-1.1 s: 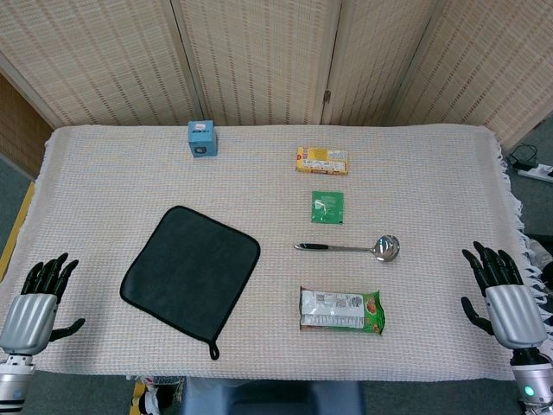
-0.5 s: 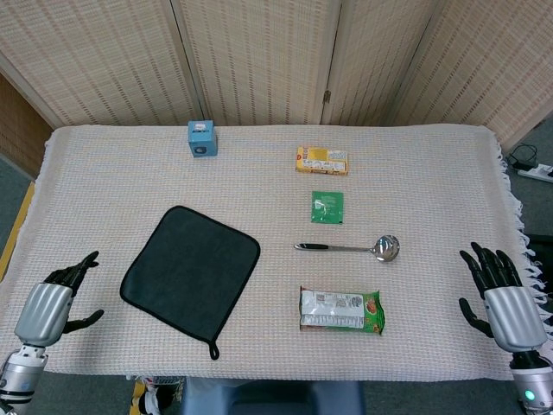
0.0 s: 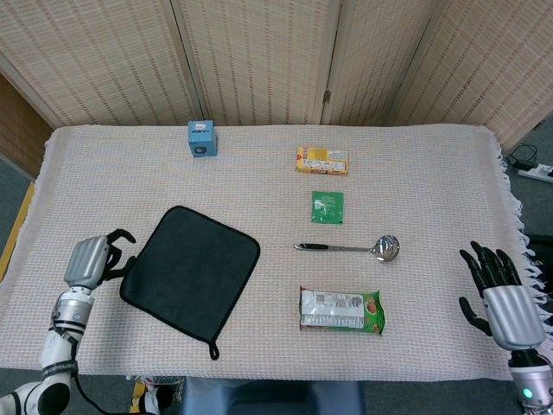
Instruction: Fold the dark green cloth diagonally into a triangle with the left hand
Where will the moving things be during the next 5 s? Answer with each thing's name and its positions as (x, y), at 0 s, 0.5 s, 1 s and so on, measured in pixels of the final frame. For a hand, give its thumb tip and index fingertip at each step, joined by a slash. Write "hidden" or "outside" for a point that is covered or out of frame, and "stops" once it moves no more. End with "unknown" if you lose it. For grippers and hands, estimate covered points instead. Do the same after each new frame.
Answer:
dark green cloth with yellow backing: (191, 273) (191, 273) (191, 273) (191, 273) (191, 273) (191, 274) (191, 274) (192, 276) (195, 284) (195, 290) (197, 294)
left robot hand: (134, 258)/(135, 241) (157, 233)/(157, 211) (168, 218)/(168, 200) (176, 219)/(178, 202) (178, 219)/(180, 204) (177, 219)/(179, 206) (175, 218)/(178, 209) (185, 230)/(187, 221) (185, 263)/(187, 257) (179, 296)/(182, 292) (191, 318)/(194, 314)
right robot hand: (461, 298)/(461, 251) (469, 296)/(470, 248) (478, 295)/(481, 247) (486, 295)/(491, 247) (487, 295)/(493, 247) (489, 294)/(495, 246) (487, 295)/(493, 247) (479, 298)/(482, 251) (469, 306)/(469, 258) (468, 313)/(467, 264) (468, 318)/(467, 269)

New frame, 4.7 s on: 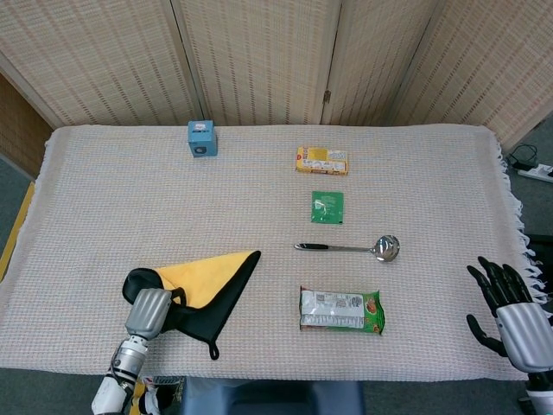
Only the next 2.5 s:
left robot hand: (180, 308)/(183, 304) (198, 324)/(200, 320) (200, 337)/(202, 332) (206, 346)/(214, 306) (185, 328)/(190, 280) (134, 301)/(127, 250)
right robot hand: (469, 316)/(468, 266) (467, 320)/(466, 271) (465, 324)/(462, 275) (467, 325)/(465, 276) (465, 326)/(464, 277) (467, 318)/(467, 269)

